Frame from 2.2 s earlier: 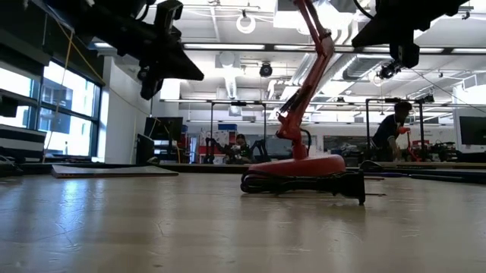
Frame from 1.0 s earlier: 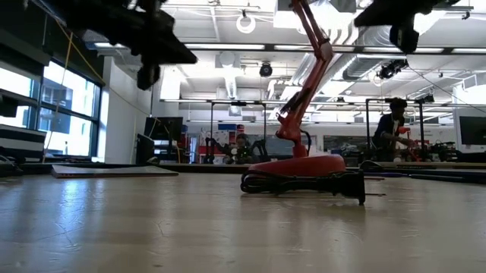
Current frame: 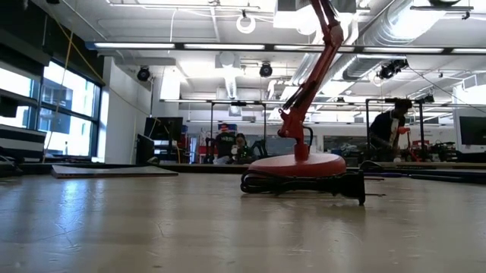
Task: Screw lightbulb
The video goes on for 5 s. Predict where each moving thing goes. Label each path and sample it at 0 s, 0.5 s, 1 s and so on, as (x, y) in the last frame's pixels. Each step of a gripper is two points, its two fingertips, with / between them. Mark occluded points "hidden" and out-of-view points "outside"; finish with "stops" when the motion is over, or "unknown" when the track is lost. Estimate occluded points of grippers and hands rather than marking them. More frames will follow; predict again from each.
robot's left gripper: outside outside outside outside outside outside outside outside (163, 4)/outside (169, 7)/outside (169, 7)/outside

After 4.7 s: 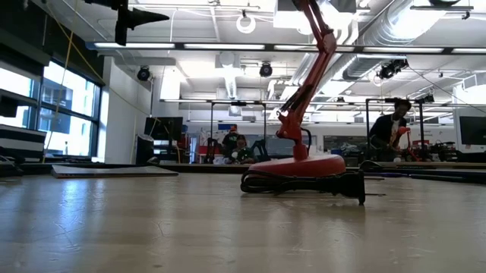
red desk lamp: (303, 106) (306, 104) (308, 98) (299, 89) (261, 74) (217, 61) (198, 90) (181, 104) (167, 108) (133, 110) (129, 114)
black bundled power cord with plug: (308, 184) (308, 184) (310, 184) (311, 183) (311, 182) (311, 182) (311, 183) (311, 184) (313, 184) (342, 186) (355, 187)
robot's left gripper: (169, 7)/outside (169, 7)/outside (169, 7)/outside outside outside outside outside (156, 20)/(161, 3) (186, 67)/(193, 51) (198, 82)/(205, 64) (199, 92)/(206, 75)
robot's right gripper: outside outside outside outside outside (265, 3)/(265, 5) (267, 34)/(267, 36) (277, 73)/(278, 75) (292, 108)/(293, 111) (292, 140)/(293, 143) (292, 147)/(299, 159)

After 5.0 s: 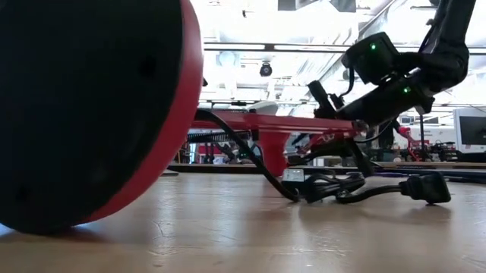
red desk lamp: (129, 114) (121, 118) (129, 120) (131, 122) (139, 126) (153, 127) (167, 129) stops
black bundled power cord with plug: (355, 187) (355, 187) (355, 187) (357, 188) (362, 189) (368, 189) (374, 189) stops
robot's left gripper: (199, 92)/(206, 75) (199, 93)/(206, 76) (199, 93)/(206, 77) (198, 93)/(206, 76) (198, 94)/(207, 78) (198, 97)/(207, 81) (198, 97)/(206, 81) (211, 77)/(218, 59) (224, 64)/(231, 48) (239, 73)/(247, 58) (247, 91)/(256, 76)
robot's right gripper: (292, 147)/(299, 159) (288, 139)/(299, 160) (297, 152)/(311, 172) (304, 155)/(315, 175) (306, 157)/(317, 176) (303, 156)/(320, 183) (318, 153)/(342, 186) (323, 111)/(341, 148) (310, 63)/(318, 100) (307, 34)/(307, 72) (286, 77)/(300, 109)

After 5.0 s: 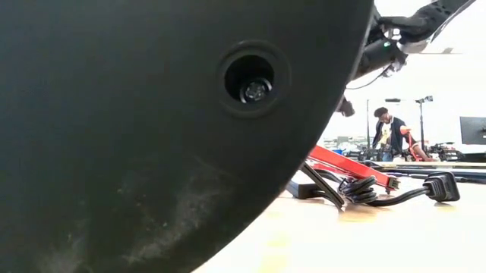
red desk lamp: (167, 129) (167, 129) (137, 125) (147, 129) (144, 129) (144, 129) (144, 129) (144, 129) (144, 129) (142, 128) (130, 123)
black bundled power cord with plug: (374, 189) (374, 189) (364, 189) (364, 188) (364, 188) (364, 188) (364, 188) (364, 188) (364, 188) (364, 188) (360, 188)
robot's left gripper: (247, 91)/(256, 76) (248, 98)/(257, 84) (252, 97)/(259, 82) (248, 92)/(255, 78) (208, 103)/(218, 91) (222, 98)/(223, 98) (236, 92)/(244, 81) (233, 106)/(245, 93) (241, 107)/(249, 97) (234, 113)/(240, 106) (236, 111)/(236, 111)
robot's right gripper: (286, 77)/(300, 109) (276, 79)/(289, 112) (274, 61)/(281, 96) (286, 66)/(295, 102) (291, 64)/(296, 71) (301, 75)/(301, 75) (301, 74)/(301, 74) (299, 73)/(299, 73) (295, 71)/(295, 71) (293, 68)/(293, 68) (282, 52)/(282, 52)

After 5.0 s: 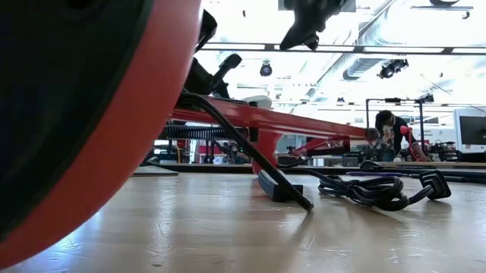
red desk lamp: (129, 123) (156, 127) (166, 129) stops
black bundled power cord with plug: (360, 188) (374, 189) (378, 189) stops
robot's left gripper: (237, 110)/(237, 110) (244, 99)/(244, 99) (245, 95)/(245, 95) (230, 105)/(230, 105) (222, 110)/(222, 110) (215, 114)/(215, 114) (223, 112)/(223, 112) (233, 105)/(233, 105) (232, 105)/(232, 105) (229, 108)/(229, 108) (222, 111)/(222, 111)
robot's right gripper: (281, 51)/(281, 51) (288, 60)/(286, 64) (286, 67)/(286, 72) (289, 83)/(291, 85) (266, 79)/(266, 79) (277, 87)/(277, 87) (273, 75)/(273, 75) (278, 88)/(278, 88) (274, 89)/(274, 89) (271, 78)/(271, 78) (270, 91)/(270, 91)

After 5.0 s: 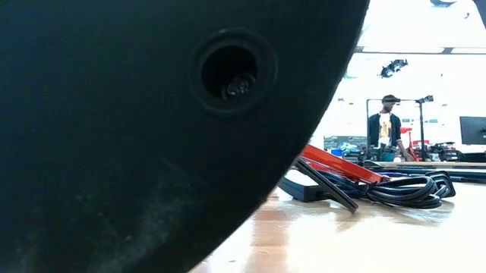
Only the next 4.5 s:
red desk lamp: (166, 129) (166, 129) (164, 129) (164, 129) (164, 129) (164, 129) (164, 129) (158, 128) (143, 127) (128, 126)
black bundled power cord with plug: (378, 189) (378, 189) (375, 187) (374, 187) (374, 187) (374, 187) (374, 187) (361, 187) (331, 187) (301, 187)
robot's left gripper: (222, 111)/(222, 111) (228, 118)/(228, 118) (238, 114)/(238, 114) (240, 103)/(240, 103) (265, 85)/(265, 85) (368, 87)/(368, 87) (388, 118)/(388, 118) (350, 163)/(350, 163) (295, 148)/(295, 148) (248, 68)/(248, 68)
robot's right gripper: (269, 91)/(269, 91) (274, 98)/(274, 98) (276, 102)/(276, 102) (270, 87)/(270, 87) (297, 38)/(297, 38) (316, 44)/(316, 44) (319, 42)/(319, 42) (321, 40)/(321, 40) (316, 36)/(316, 36) (287, 60)/(287, 60)

